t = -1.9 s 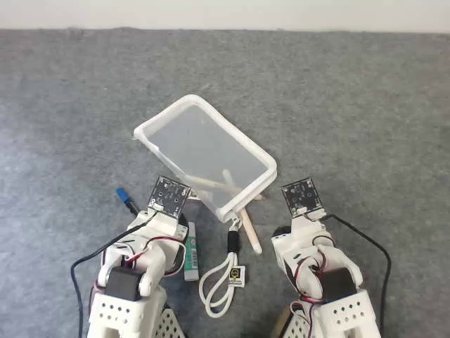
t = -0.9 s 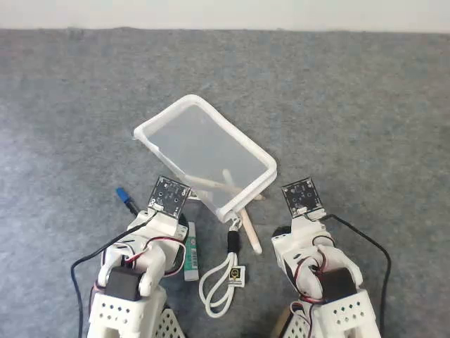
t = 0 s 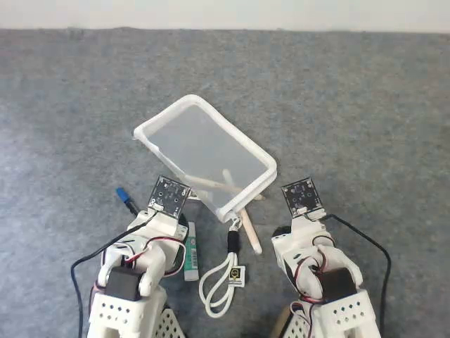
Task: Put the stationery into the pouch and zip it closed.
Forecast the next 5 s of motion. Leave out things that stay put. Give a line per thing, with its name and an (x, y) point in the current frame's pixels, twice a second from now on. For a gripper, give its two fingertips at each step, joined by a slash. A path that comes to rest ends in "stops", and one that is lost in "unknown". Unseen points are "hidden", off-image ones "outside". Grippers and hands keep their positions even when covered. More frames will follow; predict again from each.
left gripper: (173, 215)/(177, 217) (173, 215)/(177, 217) (164, 212)/(168, 213) (153, 210)/(157, 210) (144, 211)/(148, 211) (138, 211)/(142, 212) (134, 211)/(138, 212) stops
right gripper: (283, 227)/(287, 225) (283, 227)/(287, 225) (283, 227)/(287, 225) (283, 225)/(288, 223) (285, 218)/(289, 216) (282, 202)/(287, 200) (274, 194)/(279, 192) (255, 202)/(261, 198) (241, 210)/(248, 203) (235, 217)/(247, 209) (230, 225)/(245, 215)

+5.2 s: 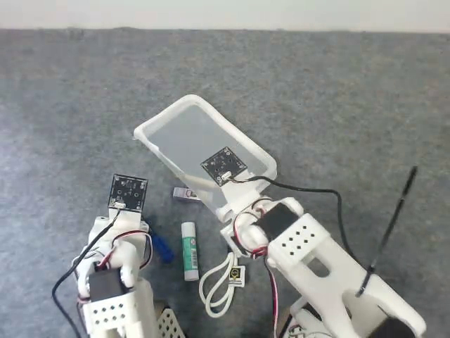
white mesh zipper pouch: (205, 156) (205, 156) (205, 156) (205, 156) (205, 156) (205, 156) (204, 157) (203, 157) (198, 152) (195, 146) (195, 146)
left gripper: (134, 211)/(138, 212) (134, 211)/(138, 212) (134, 211)/(138, 212) (134, 211)/(138, 212) (134, 211)/(138, 212) (134, 211)/(138, 212) (134, 211)/(138, 212) (134, 211)/(138, 212) (134, 211)/(138, 212) (134, 211)/(138, 212) (125, 203)/(129, 204)
right gripper: (228, 229)/(243, 219) (225, 238)/(241, 228) (225, 240)/(242, 231) (225, 240)/(241, 232) (226, 240)/(240, 233) (228, 240)/(239, 234) (227, 237)/(237, 231) (223, 230)/(232, 224) (212, 217)/(220, 210) (203, 208)/(210, 201) (203, 206)/(210, 200)

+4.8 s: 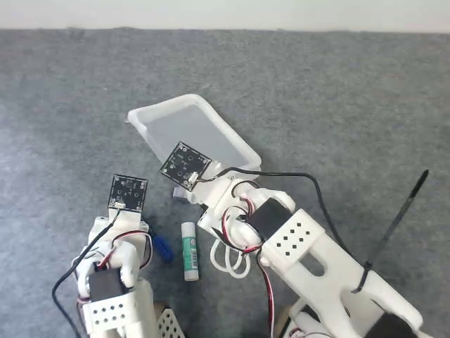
white mesh zipper pouch: (195, 146) (194, 146) (194, 146) (197, 142) (197, 140) (197, 139) (196, 139) (193, 140) (188, 137) (182, 133) (175, 136)
left gripper: (134, 211)/(138, 212) (112, 191)/(116, 191) (90, 171)/(94, 170) (107, 169)/(128, 165) (119, 171)/(157, 168) (143, 174)/(185, 177) (155, 176)/(198, 182) (157, 175)/(196, 180) (151, 174)/(175, 176) (145, 173)/(155, 173) (128, 173)/(134, 172)
right gripper: (203, 208)/(210, 201) (202, 205)/(209, 198) (201, 201)/(208, 195) (207, 191)/(214, 184) (206, 184)/(214, 178) (204, 182)/(212, 175) (203, 183)/(211, 177) (198, 187)/(205, 181) (195, 188)/(203, 182) (192, 190)/(200, 183) (194, 194)/(201, 187)

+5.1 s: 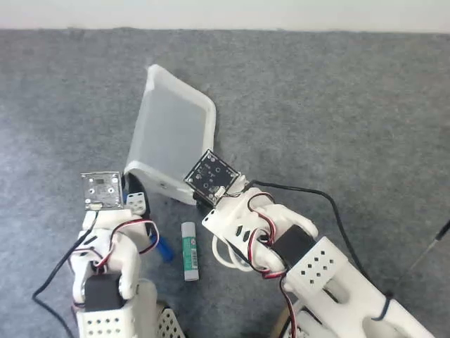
white mesh zipper pouch: (173, 137) (168, 137) (167, 137) (166, 137) (175, 140) (182, 145) (183, 155) (180, 160) (172, 163) (153, 163) (147, 163)
left gripper: (124, 173)/(129, 173) (117, 175)/(122, 174) (116, 175)/(122, 174) (116, 175)/(122, 173) (120, 177)/(142, 176) (127, 177)/(162, 177) (132, 186)/(146, 185) (131, 191)/(137, 191) (124, 196)/(130, 195) (110, 198)/(115, 196) (105, 198)/(111, 196)
right gripper: (194, 194)/(202, 188) (200, 198)/(207, 192) (209, 194)/(217, 187) (218, 190)/(226, 183) (224, 182)/(232, 175) (226, 185)/(234, 178) (227, 195)/(236, 186) (228, 199)/(243, 184) (231, 198)/(260, 171) (243, 187)/(273, 162) (236, 193)/(262, 170)

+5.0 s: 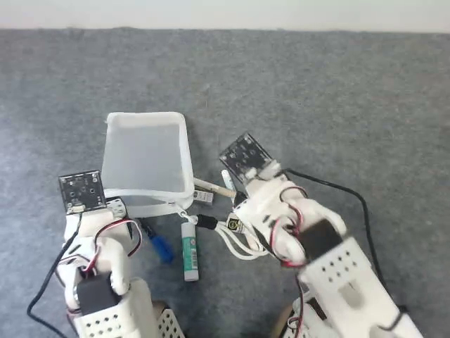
beige mechanical pencil: (220, 190) (220, 190) (220, 190) (220, 190) (220, 190) (223, 192) (229, 196) (235, 201) stops
pastel pink and blue pen: (240, 211) (240, 211) (240, 211) (240, 211) (240, 211) (244, 213) (254, 217) (263, 220) stops
right gripper: (236, 193)/(262, 170) (223, 191)/(248, 171) (218, 186)/(241, 169) (217, 181)/(239, 166) (218, 181)/(239, 167) (222, 182)/(240, 171) (230, 185)/(244, 176) (238, 187)/(247, 182) (238, 188)/(247, 183) (237, 189)/(246, 184) (243, 188)/(251, 183)

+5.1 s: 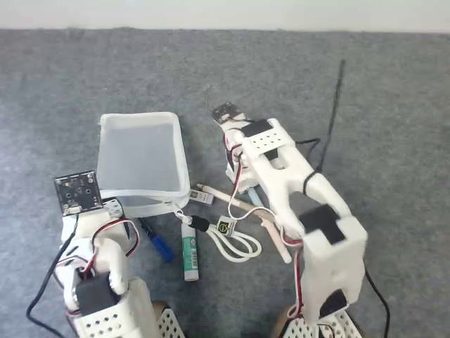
white mesh zipper pouch: (142, 163) (142, 163) (124, 163) (131, 151) (139, 149) (137, 140) (149, 138) stops
beige mechanical pencil: (238, 203) (240, 204) (239, 202) (239, 202) (241, 199) (243, 198) (243, 198) (244, 196) (244, 190) stops
pastel pink and blue pen: (266, 222) (266, 223) (266, 221) (266, 221) (269, 217) (271, 216) (271, 216) (272, 212) (275, 201) stops
left gripper: (101, 199)/(107, 197) (101, 199)/(107, 197) (77, 176)/(84, 176) (75, 169)/(82, 172) (82, 161)/(89, 165) (76, 136)/(84, 139) (94, 124)/(102, 123) (102, 125)/(109, 124) stops
right gripper: (244, 187)/(252, 183) (249, 189)/(257, 185) (249, 188)/(257, 184) (249, 188)/(257, 184) (254, 185)/(262, 182) (257, 183)/(264, 180) (257, 183)/(264, 180) (259, 179)/(267, 177) (265, 169)/(273, 167) (269, 163)/(277, 162) (269, 165)/(277, 165)

